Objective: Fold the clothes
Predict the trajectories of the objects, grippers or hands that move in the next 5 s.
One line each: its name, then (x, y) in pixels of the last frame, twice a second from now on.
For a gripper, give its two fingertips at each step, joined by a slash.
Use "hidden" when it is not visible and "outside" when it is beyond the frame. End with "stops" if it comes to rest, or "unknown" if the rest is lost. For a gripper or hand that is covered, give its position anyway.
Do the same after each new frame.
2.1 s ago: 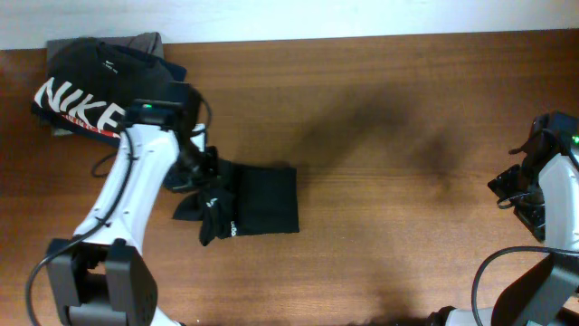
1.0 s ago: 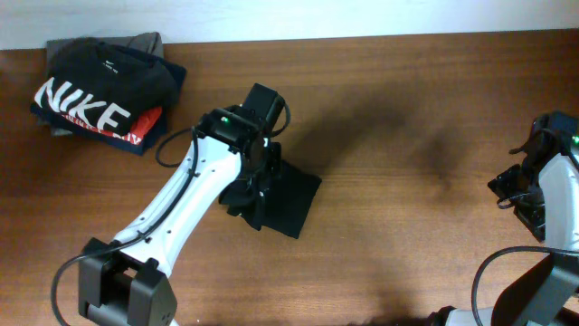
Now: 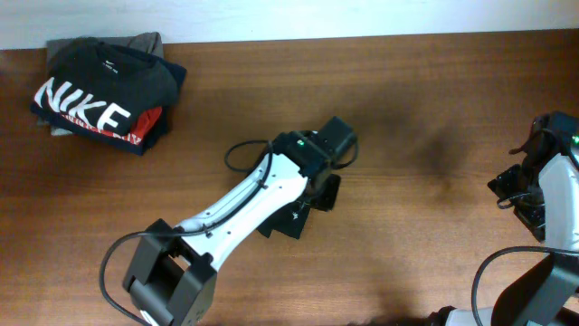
robot's left gripper: (306, 195)/(323, 199) (257, 157)/(307, 167) (237, 175)/(251, 175) (273, 197)/(280, 197) (306, 205)/(314, 206) (324, 203)/(338, 205) (322, 187)/(338, 192) (240, 183)/(262, 185) (250, 195)/(271, 196) (259, 188)/(280, 189) (277, 203)/(296, 204)

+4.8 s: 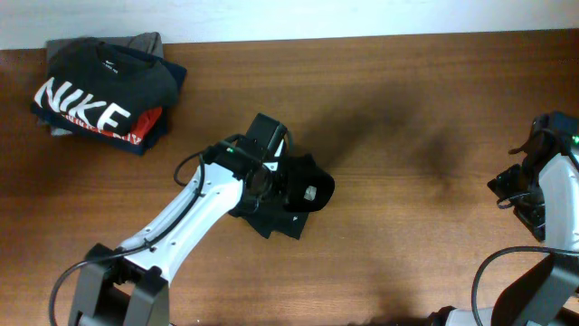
black garment: (285, 193) (285, 193) (285, 193) (285, 193) (285, 195) (284, 196) (293, 199) (307, 203) (321, 206) stops
robot's left gripper: (268, 191)/(288, 192) (298, 207)/(317, 210) (300, 164)/(323, 168) (278, 154)/(301, 157) (314, 184)/(335, 189) (297, 153)/(330, 162) (238, 177)/(270, 181) (281, 214)/(310, 219) (317, 225)/(347, 234) (288, 182)/(324, 191) (247, 180)/(285, 184)

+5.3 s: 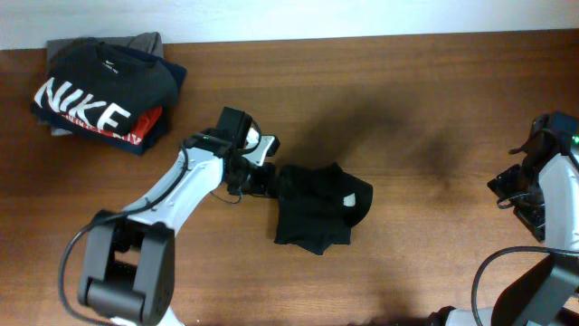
black garment: (321, 206) (321, 206) (324, 206) (293, 161) (262, 116) (231, 71) (152, 49) (125, 53) (111, 64) (100, 72) (102, 72)
robot's left gripper: (260, 189)/(294, 192) (279, 198)/(308, 196) (294, 194)/(313, 195) (307, 189)/(309, 189) (267, 112)/(272, 113) (204, 63)/(211, 64) (119, 41)/(127, 39) (84, 72)/(90, 68) (76, 100)/(107, 78) outside/(37, 53) (37, 52)/(45, 47)

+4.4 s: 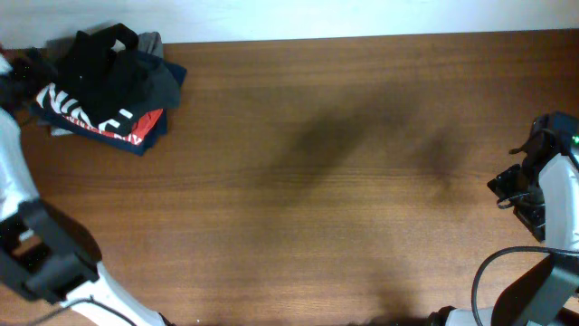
robot's left gripper: (17, 92)/(52, 64) (25, 50)/(31, 46) (70, 79)/(88, 70) (57, 62)/(80, 53) (93, 88)/(114, 79) (96, 81)/(131, 69) (43, 100)/(104, 81) (92, 212)/(160, 213) (97, 286)/(177, 302) (126, 206)/(191, 227) (128, 199)/(179, 194)

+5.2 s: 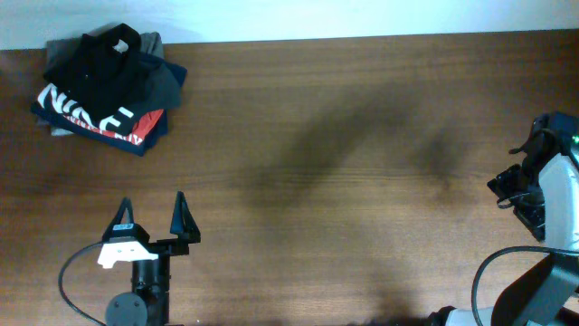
robot's left gripper: (126, 200)/(175, 192) (140, 213)/(185, 204) stops
robot's right gripper: (507, 200)/(540, 236) (507, 199)/(540, 236) (507, 200)/(540, 236) (507, 199)/(541, 236) (534, 162)/(565, 211) (483, 192)/(513, 220) (452, 185)/(485, 200) (431, 188)/(470, 199) (411, 193)/(452, 197) (405, 198)/(451, 195) (405, 198)/(452, 195)

